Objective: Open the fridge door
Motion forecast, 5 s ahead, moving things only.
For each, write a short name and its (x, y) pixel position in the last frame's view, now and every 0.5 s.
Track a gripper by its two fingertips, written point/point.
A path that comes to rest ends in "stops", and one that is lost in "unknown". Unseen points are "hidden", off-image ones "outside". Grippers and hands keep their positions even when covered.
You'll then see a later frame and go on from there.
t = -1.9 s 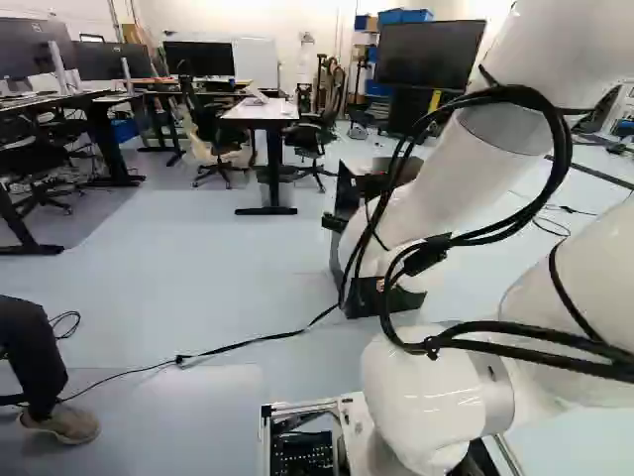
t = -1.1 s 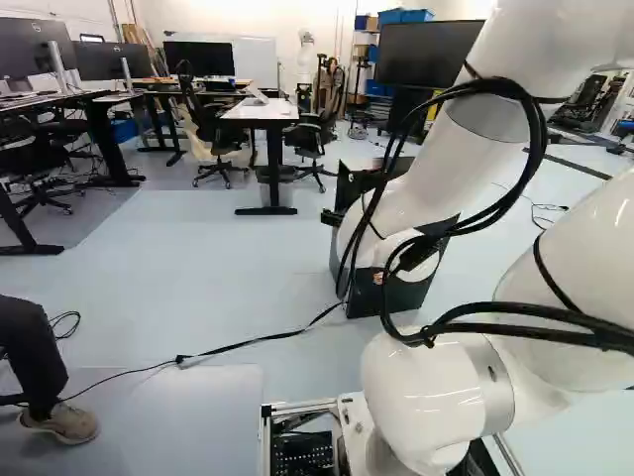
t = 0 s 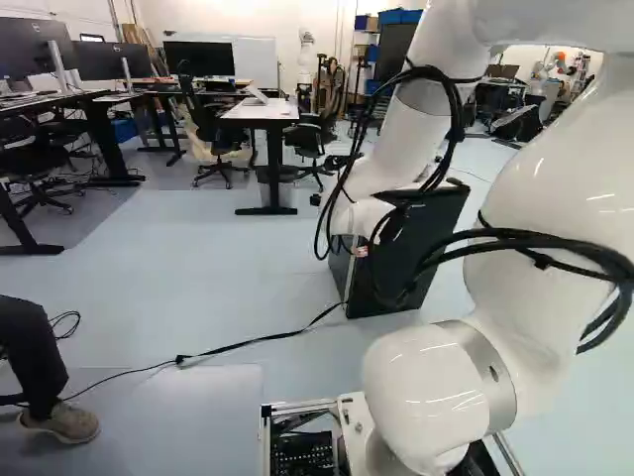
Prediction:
black mini fridge door: (399, 252) (399, 252) (399, 252) (399, 252) (399, 252) (399, 252) (399, 252) (403, 255) (412, 265) (427, 273) (439, 276)
robot gripper: (382, 193)/(379, 237) (375, 186)/(373, 228) (372, 185)/(370, 226) (369, 184)/(368, 224) (368, 184)/(367, 223) (369, 185)/(368, 223) (371, 189)/(371, 224) (376, 193)/(377, 228) (397, 213)/(411, 251) (419, 237)/(439, 280) (432, 250)/(452, 296)

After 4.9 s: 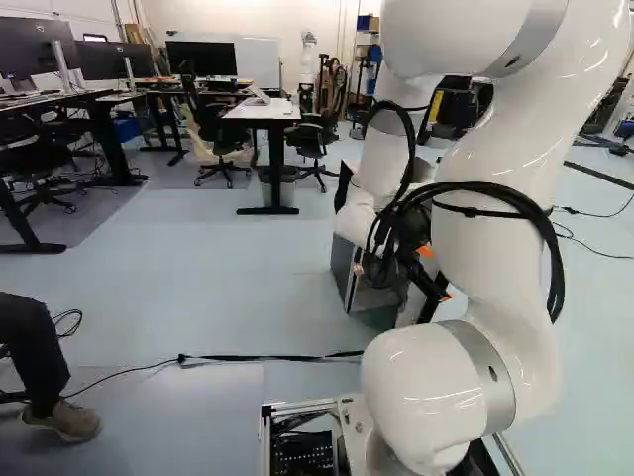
black mini fridge door: (438, 276) (442, 277) (444, 277) (449, 278) (459, 280) (471, 281) (480, 281) stops
robot gripper: (431, 251)/(451, 297) (435, 248)/(457, 296) (441, 243)/(462, 291) (455, 234)/(473, 278) (474, 227)/(489, 269) (494, 223)/(506, 263) (508, 221)/(518, 260) (514, 220)/(524, 260) (504, 221)/(515, 262) (488, 224)/(499, 265) (472, 226)/(483, 269)

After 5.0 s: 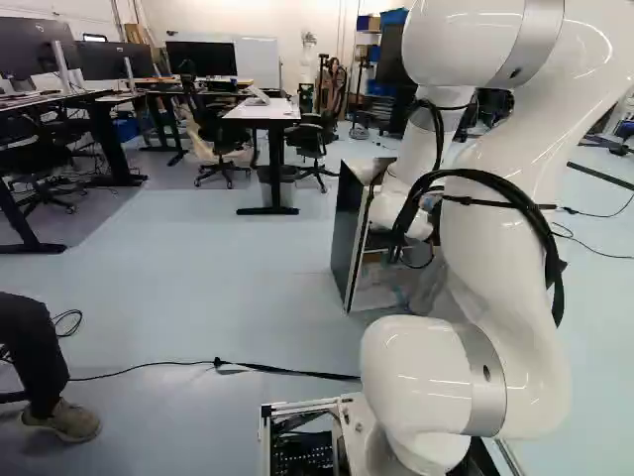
robot gripper: (472, 226)/(483, 269) (455, 228)/(468, 273) (448, 228)/(462, 272) (441, 226)/(456, 271) (439, 220)/(455, 266) (435, 211)/(450, 257) (427, 206)/(436, 252) (419, 209)/(424, 255) (411, 212)/(411, 258) (406, 217)/(403, 263) (401, 222)/(397, 267)

